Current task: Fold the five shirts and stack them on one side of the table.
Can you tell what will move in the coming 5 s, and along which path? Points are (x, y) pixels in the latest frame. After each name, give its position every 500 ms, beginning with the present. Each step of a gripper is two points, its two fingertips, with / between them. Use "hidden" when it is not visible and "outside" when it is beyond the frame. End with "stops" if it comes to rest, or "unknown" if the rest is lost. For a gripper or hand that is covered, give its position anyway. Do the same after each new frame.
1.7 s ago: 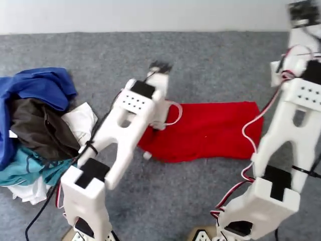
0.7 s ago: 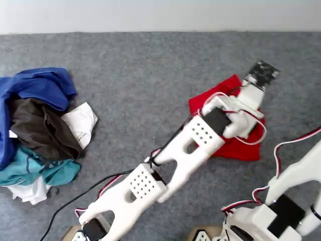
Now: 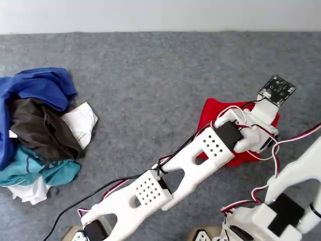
red shirt: (238, 136) (240, 138) (238, 137) (232, 134) (225, 129) stops
left gripper: (252, 137)/(262, 146) (189, 87)/(204, 91) (157, 83)/(171, 85) (132, 82)/(144, 84) (143, 87)/(155, 90) (177, 96)/(188, 100) (176, 99)/(188, 101) (160, 96)/(172, 99) (142, 94)/(154, 97) (130, 108)/(142, 111) (119, 121)/(130, 124)
right gripper: outside (284, 103)/(296, 104) (240, 110)/(247, 108) (204, 108)/(208, 106) (212, 99)/(217, 97) (253, 97)/(261, 95) (254, 108)/(261, 108) (255, 106)/(263, 106) (255, 104)/(264, 103) (246, 117)/(255, 118) (237, 131)/(246, 133)

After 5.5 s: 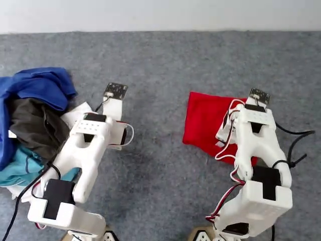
red shirt: (225, 128) (227, 128) (264, 122) (287, 121) (294, 123) stops
left gripper: (108, 134)/(119, 137) (108, 134)/(119, 137) (108, 134)/(119, 137) (108, 134)/(119, 137) (100, 129)/(111, 132) (50, 138)/(63, 137) (8, 152)/(16, 146) (0, 155)/(4, 147) (0, 153)/(6, 146) (0, 155)/(8, 149) (0, 159)/(7, 153)
right gripper: (228, 144)/(237, 147) (233, 145)/(237, 146) (274, 132)/(278, 135) (301, 130)/(304, 133) (308, 127)/(315, 130) (296, 115)/(307, 117) (258, 107)/(270, 106) (236, 107)/(248, 106) (233, 110)/(245, 110) (231, 111)/(243, 111) (225, 112)/(237, 112)

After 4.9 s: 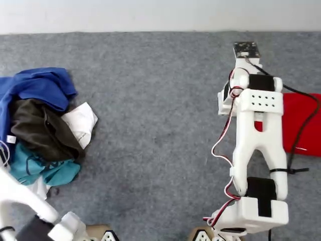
blue printed shirt: (26, 99) (26, 99) (27, 99) (30, 102) (32, 113) (30, 114) (29, 114) (28, 113) (27, 108) (34, 103) (40, 98)
left gripper: (0, 159)/(7, 152) (1, 160)/(8, 155) (4, 152)/(7, 151) (8, 129)/(11, 127) (5, 109)/(10, 104) (25, 138)/(43, 136) (39, 165)/(55, 162) (37, 166)/(41, 165) (29, 157)/(32, 156) (29, 118)/(35, 118) (30, 79)/(38, 80)
right gripper: (226, 112)/(238, 112) (223, 112)/(235, 111) (223, 112)/(235, 111) (223, 112)/(235, 111) (222, 113)/(234, 112) (221, 117)/(233, 116) (220, 120)/(232, 119) stops

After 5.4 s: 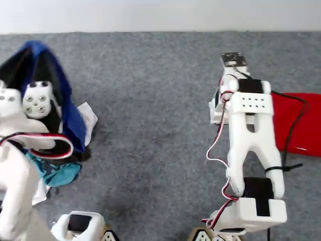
blue printed shirt: (45, 94) (128, 90) (114, 118) (109, 123) (122, 130) (139, 137) (168, 149) (172, 153) (176, 155) stops
left gripper: (30, 48)/(40, 49) (91, 0)/(103, 0) (43, 49)/(47, 48) (36, 99)/(39, 98) (45, 104)/(48, 103) (58, 97)/(61, 96) (86, 108)/(89, 108) (86, 119)/(90, 119) (85, 120)/(88, 119) stops
right gripper: (218, 120)/(230, 119) (202, 122)/(214, 119) (189, 127)/(201, 124) (156, 143)/(167, 137) (171, 152)/(179, 147) (198, 158)/(202, 156) (236, 163)/(239, 161) (228, 157)/(241, 150) (160, 198)/(166, 187) (156, 201)/(161, 190) (153, 203)/(156, 193)

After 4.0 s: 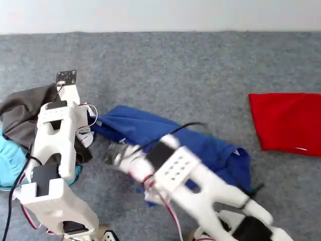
blue printed shirt: (176, 155) (176, 155) (176, 155) (176, 154) (178, 153) (171, 141) (168, 133) (163, 118) (159, 129) (155, 141) (154, 141)
left gripper: (85, 120)/(88, 119) (84, 121)/(88, 120) (84, 121)/(87, 120) (84, 122)/(87, 120) (84, 122)/(87, 120) (97, 108)/(101, 109) (74, 99)/(78, 100) (38, 91)/(45, 93) (67, 92)/(72, 93) (96, 92)/(100, 93) (92, 92)/(95, 90)
right gripper: (160, 198)/(166, 187) (156, 201)/(161, 190) (153, 203)/(156, 193) (154, 199)/(157, 192) (159, 190)/(161, 186) (175, 117)/(179, 114) (192, 87)/(200, 82) (246, 73)/(258, 60) (227, 80)/(235, 73) (208, 87)/(212, 86) (216, 88)/(228, 87)

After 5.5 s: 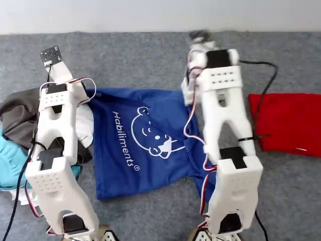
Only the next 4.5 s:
blue printed shirt: (153, 144) (153, 144) (152, 147) (154, 156) (160, 164) (166, 171) (168, 174) stops
left gripper: (87, 95)/(90, 93) (87, 96)/(90, 94) (90, 97)/(93, 95) (96, 110)/(99, 109) (94, 119)/(97, 117) (93, 128)/(96, 126) (93, 131)/(96, 130) stops
right gripper: (191, 103)/(203, 100) (186, 154)/(196, 148) (190, 176)/(197, 172) (216, 188)/(220, 184) (241, 189)/(247, 185) (267, 190)/(273, 186) (237, 182)/(246, 175) (184, 169)/(195, 160) (181, 167)/(192, 159) (178, 166)/(189, 158)

